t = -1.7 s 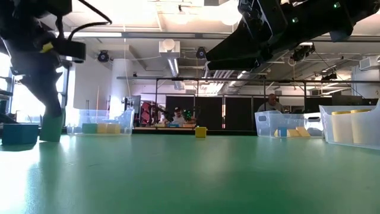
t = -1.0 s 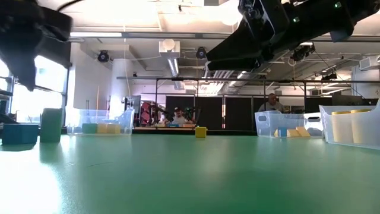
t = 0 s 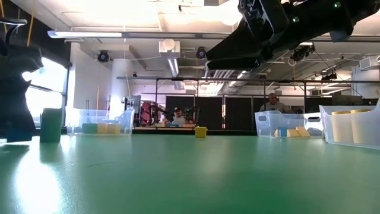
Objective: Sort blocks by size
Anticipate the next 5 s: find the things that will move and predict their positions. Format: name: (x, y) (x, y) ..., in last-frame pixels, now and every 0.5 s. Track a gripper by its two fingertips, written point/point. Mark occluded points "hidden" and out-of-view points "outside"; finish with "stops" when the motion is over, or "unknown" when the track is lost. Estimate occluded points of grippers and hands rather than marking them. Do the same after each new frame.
blue block: (17, 133) (8, 123) (32, 105) (104, 74) (110, 108) (110, 119) (105, 126) (103, 128) stops
yellow cube: (201, 132) (201, 132) (201, 132) (201, 132) (201, 132) (201, 132) (201, 132) (201, 132) (201, 132) (196, 132) (163, 92)
robot's left gripper: (17, 132)/(29, 130) (11, 142)/(20, 141) (43, 78)/(43, 72) (107, 79)/(110, 78) (110, 112)/(114, 113) (109, 123)/(115, 125) (113, 104)/(120, 104) (138, 89)/(141, 83) (139, 77)/(141, 70) (139, 76)/(140, 70) (138, 71)/(136, 81)
robot's right gripper: (206, 57)/(208, 66) (206, 57)/(208, 66) (206, 56)/(207, 65) (205, 55)/(207, 65) (205, 55)/(207, 65) (205, 55)/(207, 65) (205, 55)/(207, 65) (209, 91)/(212, 94) (190, 115)/(197, 114) (194, 136)/(199, 134) (159, 94)/(162, 97)

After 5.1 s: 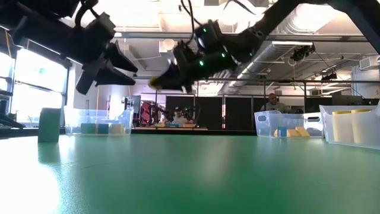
yellow cube: (156, 83) (150, 70) (146, 62) (147, 66) (141, 76) (125, 96) (114, 107) (114, 118) (120, 129) stops
robot's left gripper: (138, 71)/(136, 82) (144, 55)/(145, 68) (152, 60)/(154, 73) (152, 64)/(154, 71) (149, 72)/(150, 79) (127, 97)/(130, 100) (107, 111)/(110, 112) (107, 118)/(112, 119) (113, 91)/(118, 90) (102, 59)/(103, 51) (52, 48)/(41, 31)
robot's right gripper: (152, 84)/(155, 87) (144, 61)/(145, 66) (144, 61)/(145, 66) (143, 61)/(145, 68) (147, 59)/(150, 68) (157, 46)/(160, 57) (211, 72)/(215, 66) (256, 50)/(262, 41) (277, 76)/(285, 69) (203, 71)/(197, 77) (80, 85)/(82, 86)

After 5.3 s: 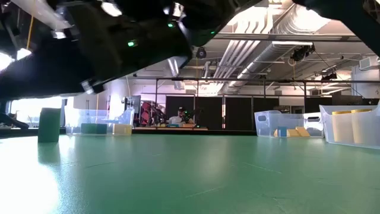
robot's left gripper: (14, 49)/outside outside (6, 42)/outside (4, 41)/outside outside outside outside outside (9, 63)/(7, 63) (62, 82)/(61, 82) (88, 117)/(88, 117)
robot's right gripper: outside outside outside outside outside outside outside (16, 136)/(28, 133) (182, 91)/(180, 92) (234, 72)/(235, 72) (273, 113)/(279, 112)

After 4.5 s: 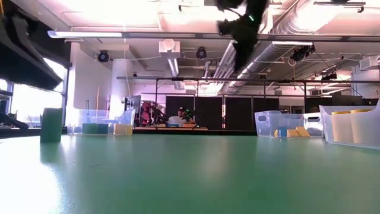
tall green block: (51, 125) (51, 125) (51, 125) (51, 125) (51, 125) (51, 125) (51, 125) (62, 109) (91, 68) (119, 27) (174, 32)
robot's left gripper: (62, 82)/(61, 82) (88, 117)/(88, 117) (94, 115)/(94, 115) (87, 68)/(87, 67) (75, 53)/(75, 52) (42, 89)/(49, 89) (49, 114)/(56, 114) (61, 122)/(65, 121) (117, 67)/(118, 62) (139, 2)/outside outside
robot's right gripper: (234, 72)/(235, 72) (273, 113)/(279, 112) (281, 124)/(288, 124) (269, 115)/(276, 114) (244, 84)/(248, 84) (246, 83)/(249, 81) (249, 88)/(251, 85) (243, 88)/(247, 85) (159, 101)/(165, 103) (144, 11)/(148, 31) (123, 2)/(128, 15)

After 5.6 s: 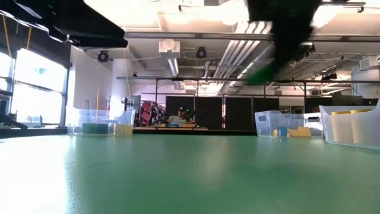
robot's left gripper: (129, 42)/(126, 33) (125, 51)/(122, 44) (125, 51)/(122, 44) (126, 50)/(122, 44) (135, 34)/(130, 19) (162, 27)/(160, 14) (139, 34)/(138, 23) (114, 42)/(111, 31) (101, 51)/(97, 41) (99, 54)/(95, 44) (98, 55)/(92, 46)
robot's right gripper: (260, 78)/(261, 80) (378, 62)/(378, 64) outside outside (324, 60)/(318, 71) (287, 33)/(278, 47) (299, 26)/(289, 39) (316, 42)/(300, 55) (319, 38)/(304, 51) (311, 47)/(299, 59) (302, 57)/(292, 67)

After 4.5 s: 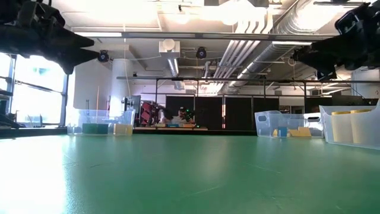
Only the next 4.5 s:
robot's left gripper: (99, 54)/(95, 44) (98, 55)/(92, 46) (97, 72)/(93, 63) (102, 59)/(95, 52) (101, 59)/(94, 52) (99, 56)/(90, 49) stops
robot's right gripper: (311, 47)/(299, 59) (302, 57)/(292, 67) stops

